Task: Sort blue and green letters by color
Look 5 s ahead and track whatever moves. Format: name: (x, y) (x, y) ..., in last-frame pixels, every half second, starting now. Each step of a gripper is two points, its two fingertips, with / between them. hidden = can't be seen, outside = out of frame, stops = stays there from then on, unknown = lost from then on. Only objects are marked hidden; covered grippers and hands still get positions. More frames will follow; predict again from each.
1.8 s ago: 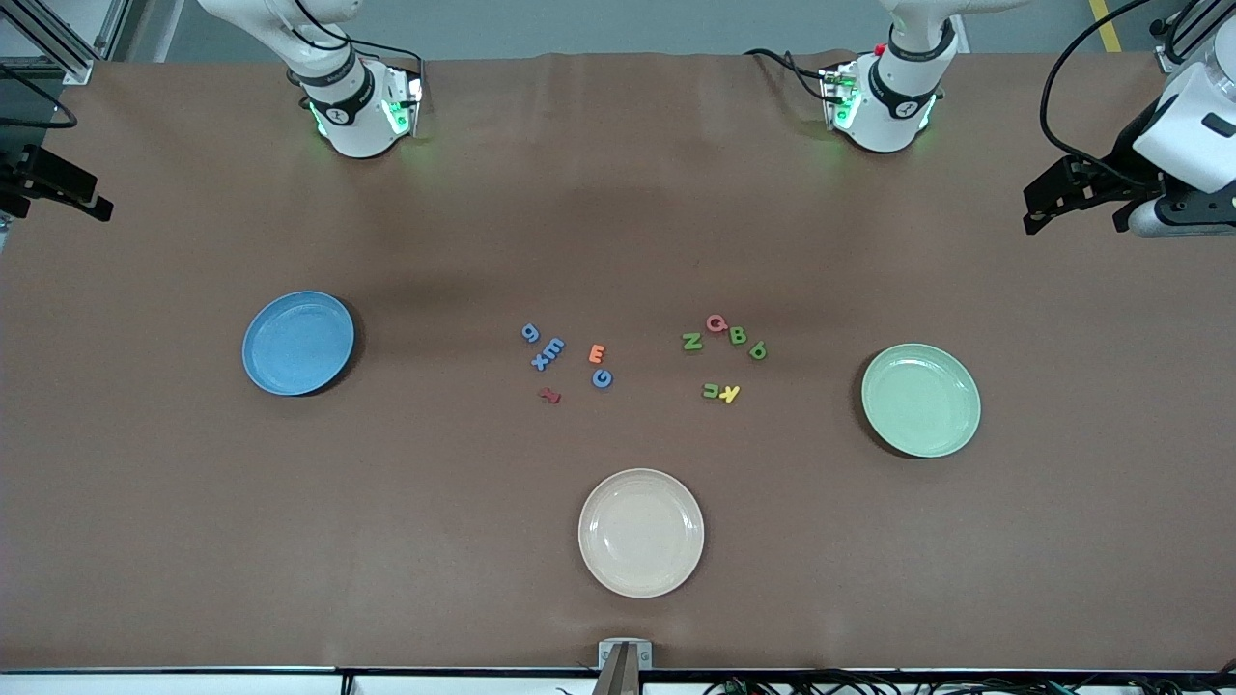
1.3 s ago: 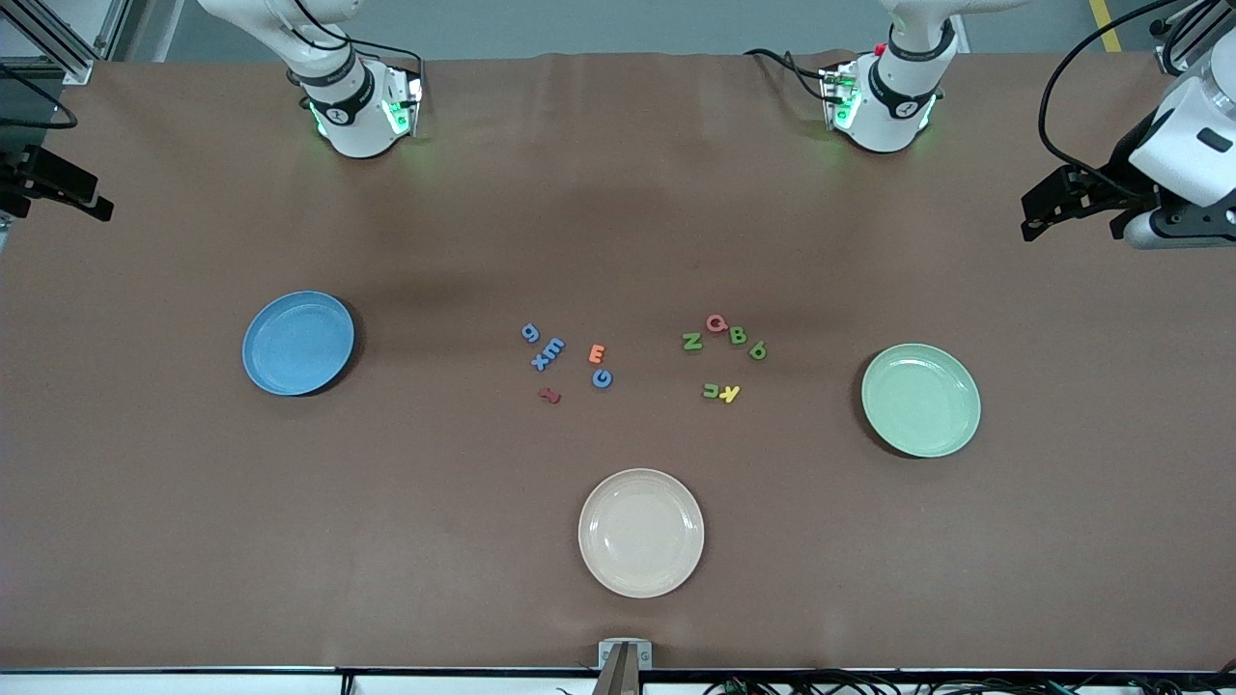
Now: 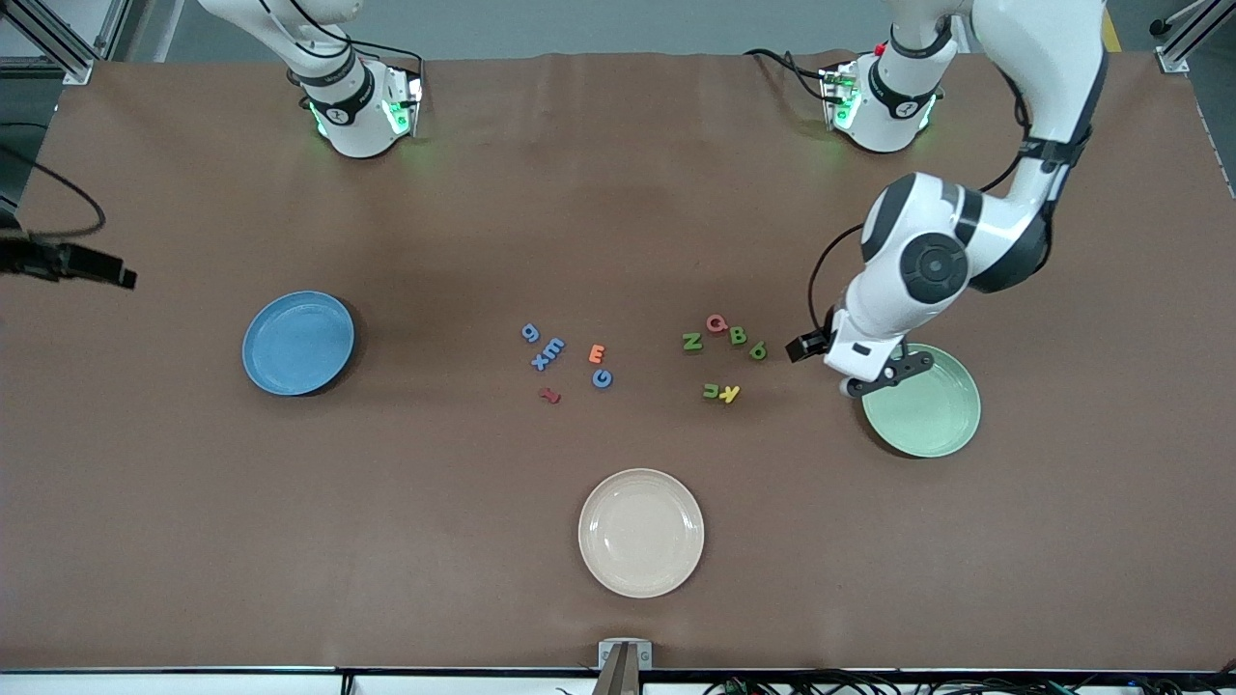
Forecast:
green letter P: (757, 351) (757, 351) hidden hidden hidden hidden hidden (931, 405) (928, 409) stops
robot's left gripper: (801, 355)/(848, 337) (769, 363)/(802, 337) (752, 362)/(780, 334) (747, 365)/(770, 339) (747, 363)/(769, 340) (749, 361)/(761, 348) (813, 378)/(826, 366) (909, 398)/(924, 388) (932, 406)/(949, 397) (887, 407)/(931, 386) (803, 384)/(841, 363)
robot's right gripper: (65, 275)/(134, 281) (169, 313)/(231, 326) (346, 343)/(397, 366) (466, 334)/(498, 354) (507, 337)/(535, 358) (533, 339)/(560, 359) (539, 341)/(566, 361) (547, 340)/(574, 357) (555, 346)/(566, 354) (545, 345)/(556, 352) (463, 340)/(476, 348)

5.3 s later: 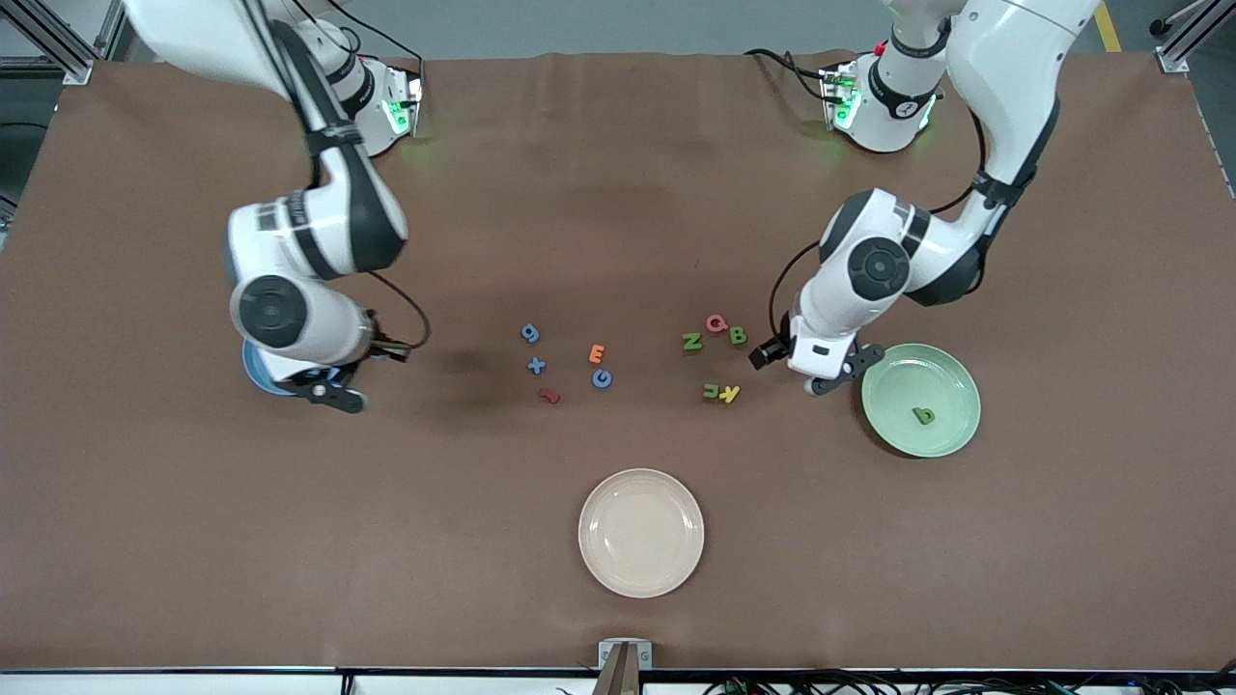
robot's left gripper: (759, 362)/(795, 341) (728, 345)/(761, 327) (726, 344)/(754, 327) (725, 346)/(750, 330) (731, 344)/(744, 335) (748, 360)/(760, 353) (825, 382)/(839, 375) (912, 396)/(927, 391) (949, 402)/(964, 398) (954, 404)/(974, 400) (919, 410)/(969, 398)
robot's right gripper: (369, 341)/(385, 346) (275, 336)/(290, 338) (256, 336)/(270, 337) (244, 335)/(291, 337) (304, 340)/(355, 348) (396, 338)/(443, 356) (472, 351)/(498, 366) (518, 360)/(542, 376) (525, 360)/(548, 376) stops

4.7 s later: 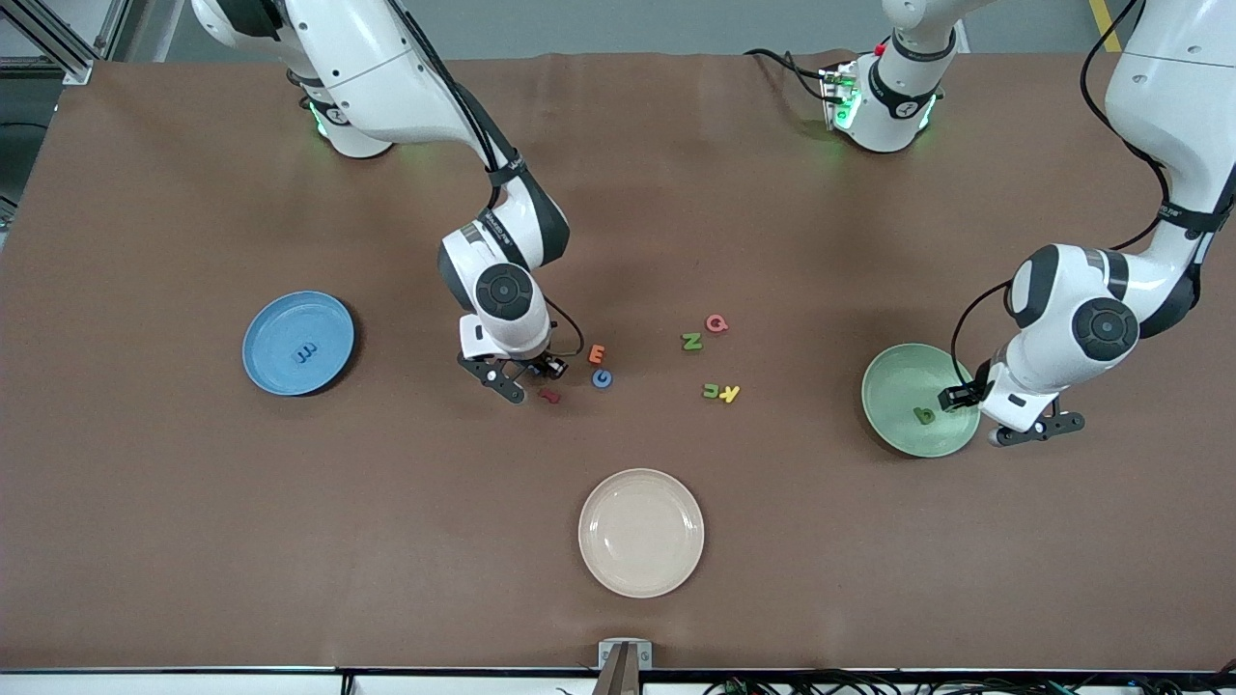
robot's left gripper: (948, 407)/(981, 400) (883, 404)/(935, 391) (782, 375)/(830, 359) (707, 345)/(748, 324) (685, 345)/(716, 327) (682, 345)/(715, 335) (674, 341)/(703, 334) (679, 342)/(697, 338) (693, 362)/(710, 357) (772, 394)/(791, 388) (873, 407)/(892, 402)
robot's right gripper: (525, 354)/(547, 369) (533, 357)/(545, 365) (529, 357)/(540, 365) (466, 350)/(479, 357) (361, 337)/(376, 342) (297, 327)/(312, 330) (261, 320)/(281, 324) (247, 319)/(297, 326) (287, 324)/(337, 334) (371, 317)/(420, 335) (461, 321)/(507, 344)

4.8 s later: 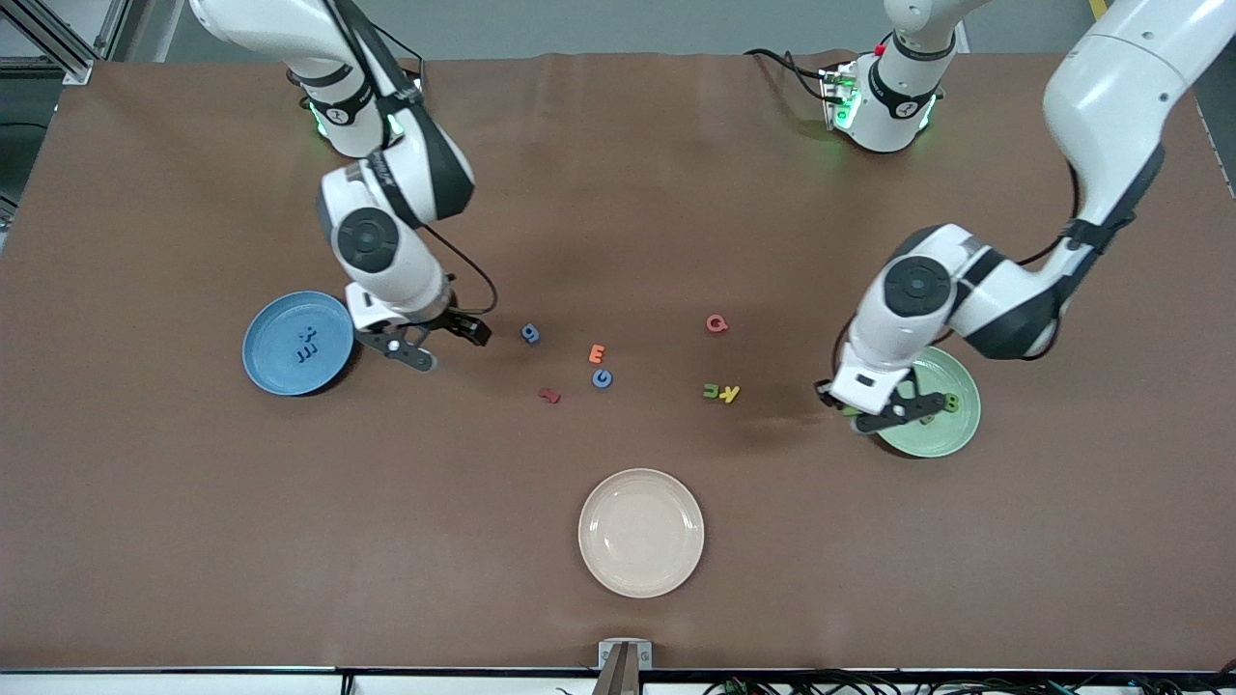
robot's left gripper: (839, 404)/(858, 399) (919, 396)/(938, 391) (921, 375)/(944, 369) (883, 383)/(932, 367) (793, 394)/(838, 370) (731, 394)/(763, 362) (711, 393)/(731, 357) (710, 399)/(725, 365) (710, 405)/(723, 371) (703, 401)/(715, 371) (705, 399)/(710, 387)
robot's right gripper: (430, 317)/(477, 338) (500, 332)/(544, 355) (512, 335)/(553, 358) (508, 327)/(548, 349) (502, 327)/(548, 340) (507, 326)/(551, 344) (508, 325)/(545, 351) (509, 325)/(541, 352) (516, 329)/(535, 346) stops

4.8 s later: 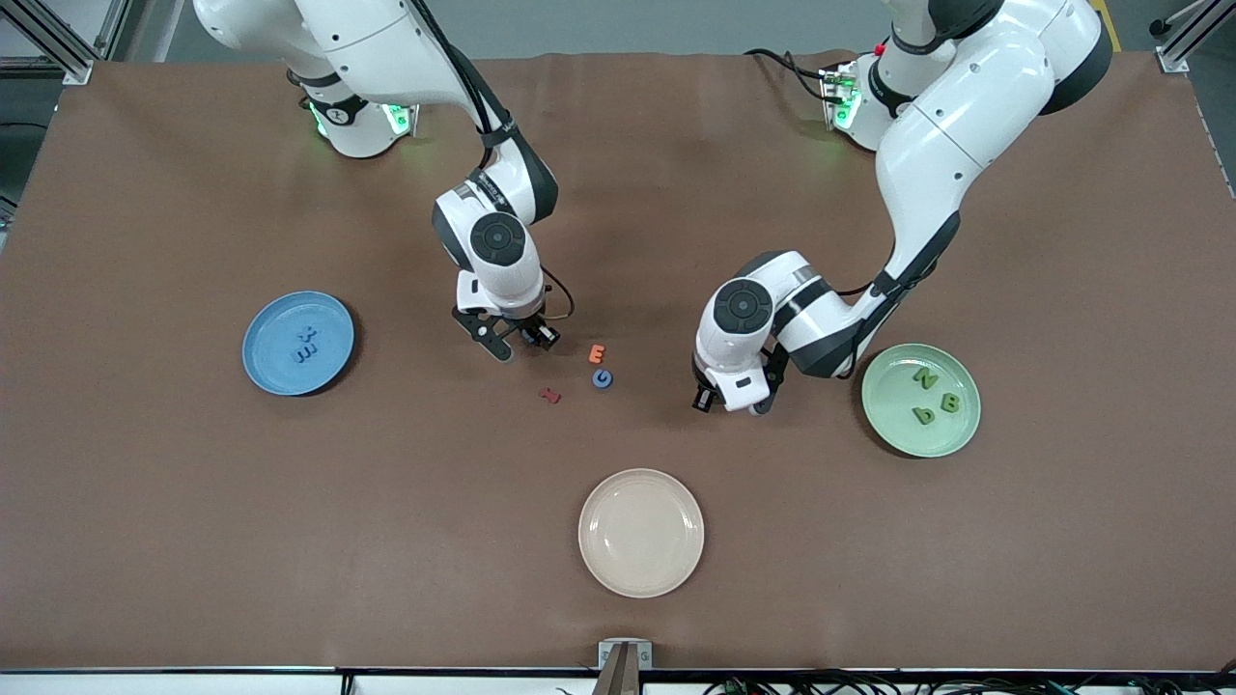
robot's left gripper: (703, 400)/(713, 375) (709, 410)/(714, 397) (740, 421)/(749, 409) (832, 422)/(843, 411) (885, 405)/(897, 397) (891, 386)/(904, 379) (876, 375)/(890, 368) (871, 384)/(910, 365) (922, 394)/(977, 373) (997, 407)/(1065, 388) (969, 400)/(1046, 389)
robot's right gripper: (523, 326)/(540, 341) (525, 327)/(539, 339) (490, 324)/(506, 335) (377, 321)/(396, 328) (320, 315)/(338, 320) (293, 320)/(312, 325) (279, 315)/(326, 326) (328, 319)/(374, 335) (422, 311)/(465, 336) (523, 340)/(562, 371) (568, 353)/(606, 383)

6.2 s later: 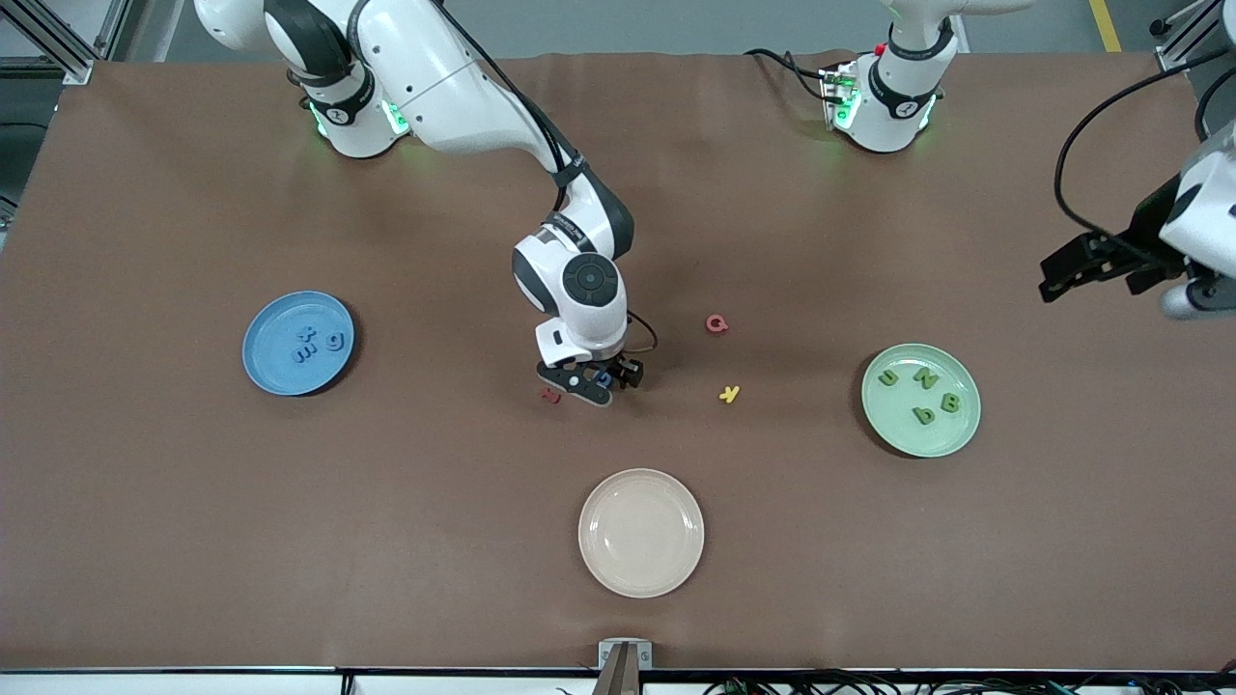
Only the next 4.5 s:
blue capital letter G: (603, 378) hidden hidden hidden hidden hidden hidden hidden (278, 344) (278, 344)
robot's left gripper: (1045, 296)/(1124, 289) (1049, 260)/(1128, 256) stops
robot's right gripper: (583, 363)/(623, 381) (595, 370)/(619, 381) (598, 372)/(614, 379) (565, 375)/(582, 382) (451, 372)/(470, 377) (332, 342)/(351, 343) (264, 330)/(282, 329) (245, 327)/(263, 325) (232, 329)/(274, 325) (168, 333)/(224, 329)

